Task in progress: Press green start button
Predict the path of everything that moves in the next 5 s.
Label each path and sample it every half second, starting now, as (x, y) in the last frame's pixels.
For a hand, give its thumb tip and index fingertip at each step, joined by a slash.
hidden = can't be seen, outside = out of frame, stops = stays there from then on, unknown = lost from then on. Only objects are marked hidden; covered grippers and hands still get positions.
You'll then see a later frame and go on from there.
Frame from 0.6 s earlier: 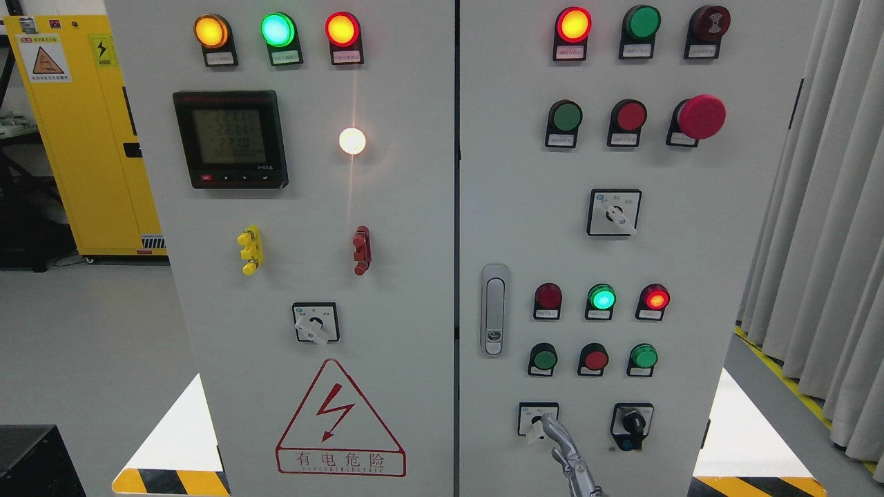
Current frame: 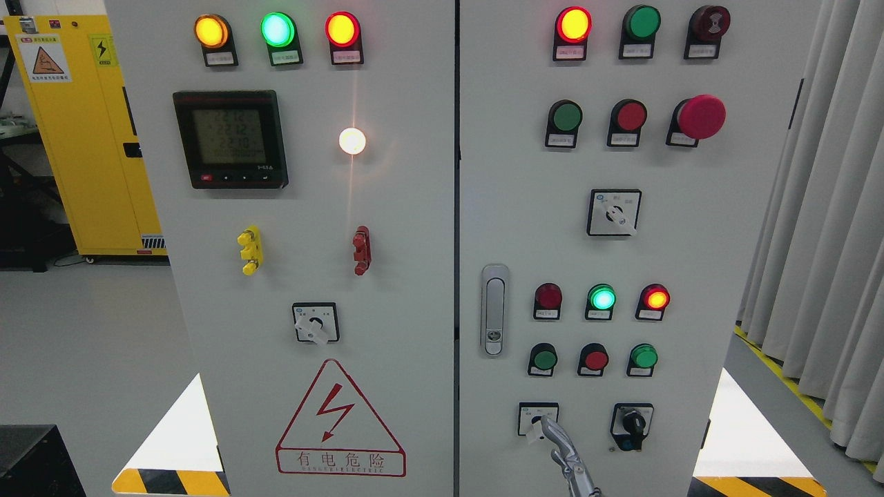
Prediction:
five-fingered robot hand: (519, 496)/(544, 420) (513, 489)/(535, 410) (507, 482)/(527, 400) (524, 464)/(538, 387) (540, 443)/(548, 371) (543, 430)/(545, 358) stops

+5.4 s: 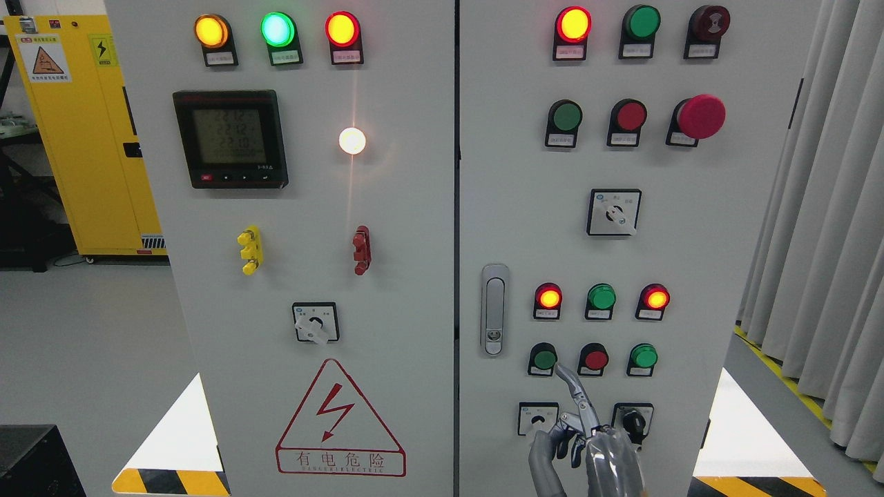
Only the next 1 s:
five-fingered robot hand: (540, 435)/(557, 366) (547, 451)/(565, 384) (535, 463)/(564, 388)

